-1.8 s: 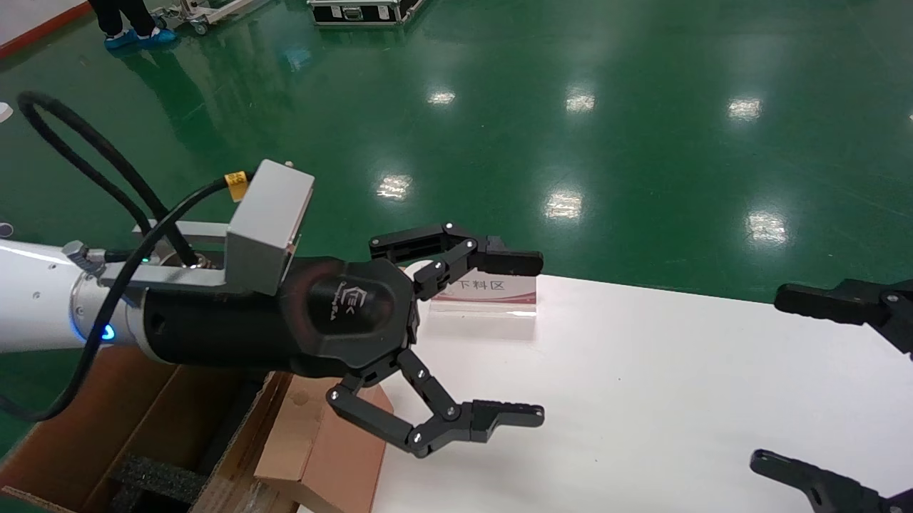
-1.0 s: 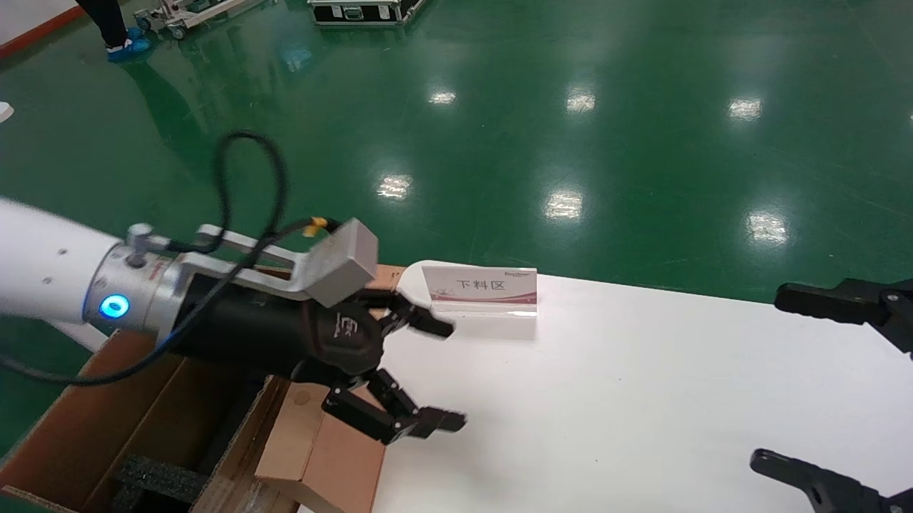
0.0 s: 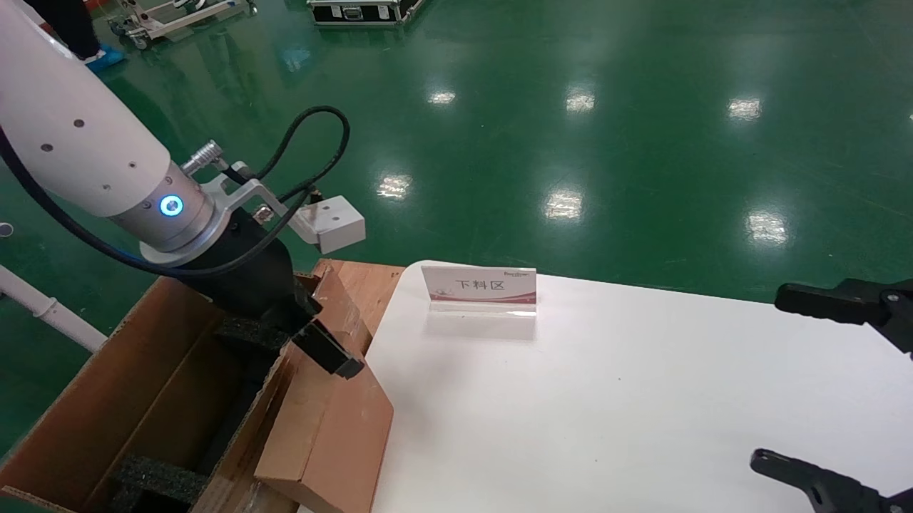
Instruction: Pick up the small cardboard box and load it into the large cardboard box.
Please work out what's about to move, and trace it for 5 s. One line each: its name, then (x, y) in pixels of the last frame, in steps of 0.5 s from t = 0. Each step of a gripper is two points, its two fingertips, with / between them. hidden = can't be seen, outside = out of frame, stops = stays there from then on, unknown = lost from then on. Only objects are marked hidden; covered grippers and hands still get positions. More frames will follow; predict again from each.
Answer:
small cardboard box: (327, 427) (327, 427) (327, 427) (327, 427) (327, 427) (326, 427) (324, 427) (322, 430) (321, 434) (297, 326) (267, 190)
robot's left gripper: (370, 371)/(344, 320) (352, 389)/(322, 340) (350, 408)/(319, 359) (352, 406)/(320, 359) (335, 429)/(304, 381) (328, 455)/(299, 404) (326, 458)/(298, 407) (327, 455)/(300, 408) (325, 450)/(306, 417) (332, 374)/(323, 362) (256, 209)/(248, 201)

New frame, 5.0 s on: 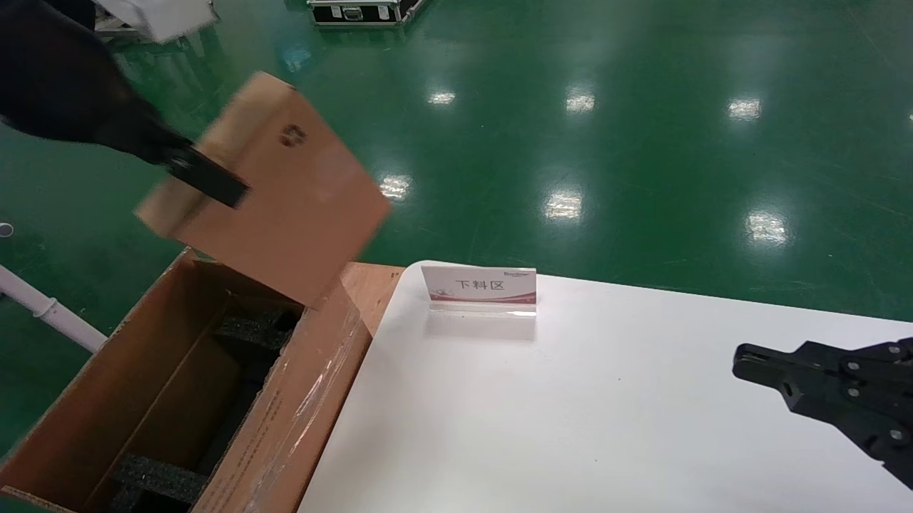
small cardboard box: (267, 190) (120, 281) (114, 330) (119, 359) (126, 368) (130, 373) (136, 378) (141, 382) (146, 387) (184, 417) (208, 436)
robot's left gripper: (256, 209)/(248, 201) (126, 272)/(118, 264) (107, 342)/(99, 335) (130, 352)/(122, 346) (130, 358)/(122, 352) (126, 360)/(118, 354) (129, 369)/(122, 364) (125, 381)/(118, 376) (127, 384)/(113, 375) (151, 372)/(122, 350) (240, 282)/(208, 243)

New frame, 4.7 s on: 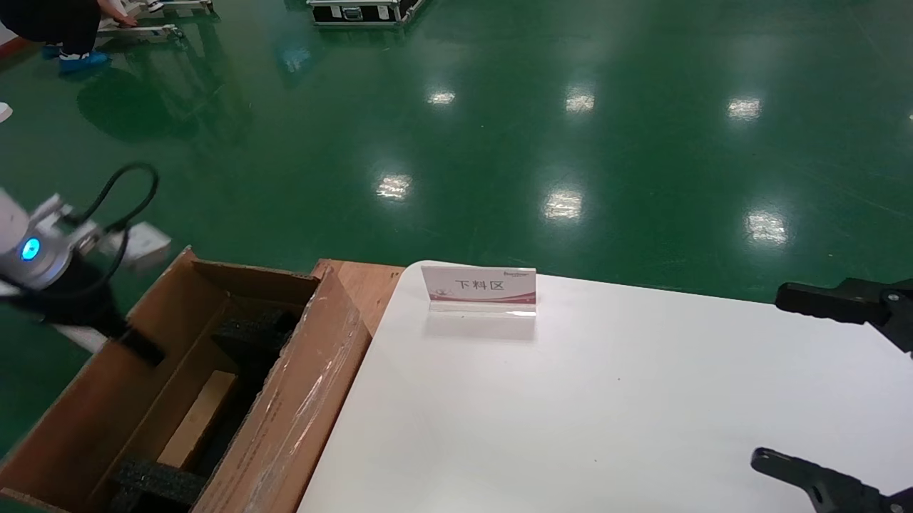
robot's left gripper: (184, 341)/(152, 312) (268, 263)/(237, 219) (362, 300)/(340, 250) (463, 368)/(452, 303) (544, 423)/(540, 331) (561, 435)/(565, 305) (550, 429)/(554, 290) stops

